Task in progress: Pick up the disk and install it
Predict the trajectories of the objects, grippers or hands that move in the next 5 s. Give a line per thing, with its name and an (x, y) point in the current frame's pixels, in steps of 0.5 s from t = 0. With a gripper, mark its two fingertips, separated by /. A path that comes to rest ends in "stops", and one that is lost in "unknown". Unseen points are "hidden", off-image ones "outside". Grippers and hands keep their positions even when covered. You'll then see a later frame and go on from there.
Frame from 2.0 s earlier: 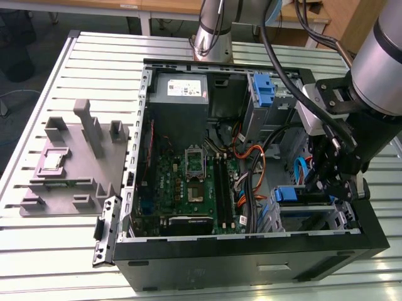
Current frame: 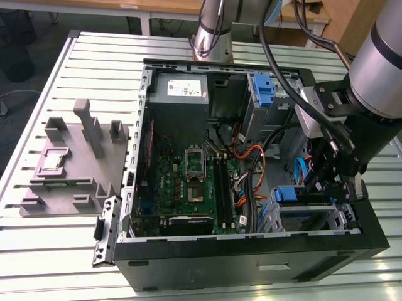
black robot gripper: (305, 186)/(308, 191) (304, 187)/(307, 193) (304, 187)/(307, 193) (303, 188)/(307, 193) (303, 188)/(307, 193) (303, 186)/(308, 194) (305, 182)/(310, 192) (306, 180)/(311, 190) stops

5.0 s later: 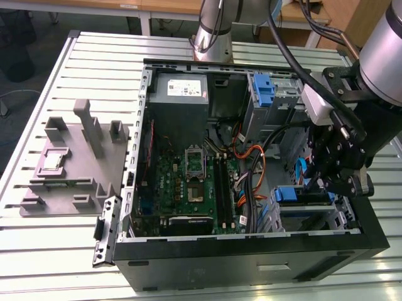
black robot gripper: (305, 178)/(310, 189) (305, 178)/(310, 189) (305, 178)/(310, 189) (307, 178)/(312, 189) (310, 178)/(315, 189) (311, 178)/(316, 189) (312, 177)/(317, 187) stops

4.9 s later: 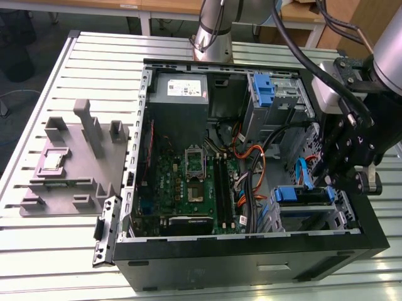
black robot gripper: (313, 175)/(318, 186) (313, 174)/(318, 184) (313, 174)/(318, 184) (313, 172)/(318, 183) (311, 168)/(316, 179) (310, 163)/(315, 174) (308, 159)/(313, 170) (309, 157)/(314, 168) (311, 156)/(316, 166) (313, 155)/(318, 165) (314, 154)/(319, 164)

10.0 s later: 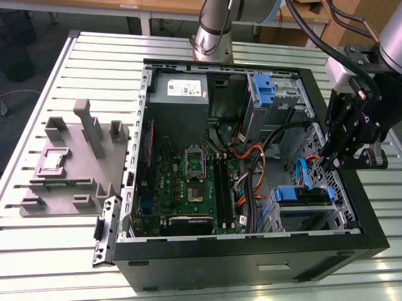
multicoloured SATA power cable: (312, 164) (312, 164) (312, 164) (312, 164) (312, 164) (311, 165) (310, 167) (311, 169) (312, 172) (312, 174) (312, 175)
black robot gripper: (320, 156)/(324, 167) (320, 156)/(324, 167) (320, 159)/(323, 167) (320, 161)/(322, 166) (320, 161)/(322, 166) (318, 163)/(320, 169) (318, 167)/(319, 172) (318, 171)/(320, 176) (320, 175)/(322, 181) (321, 179)/(322, 184) (321, 181)/(323, 187)

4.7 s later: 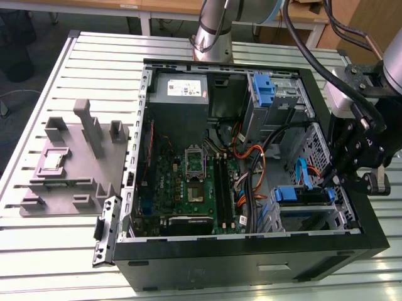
black robot gripper: (321, 180)/(323, 186) (321, 182)/(323, 187) (322, 183)/(323, 189) (321, 184)/(323, 190) (321, 185)/(323, 191) (321, 184)/(323, 191) (320, 182)/(324, 193) stops

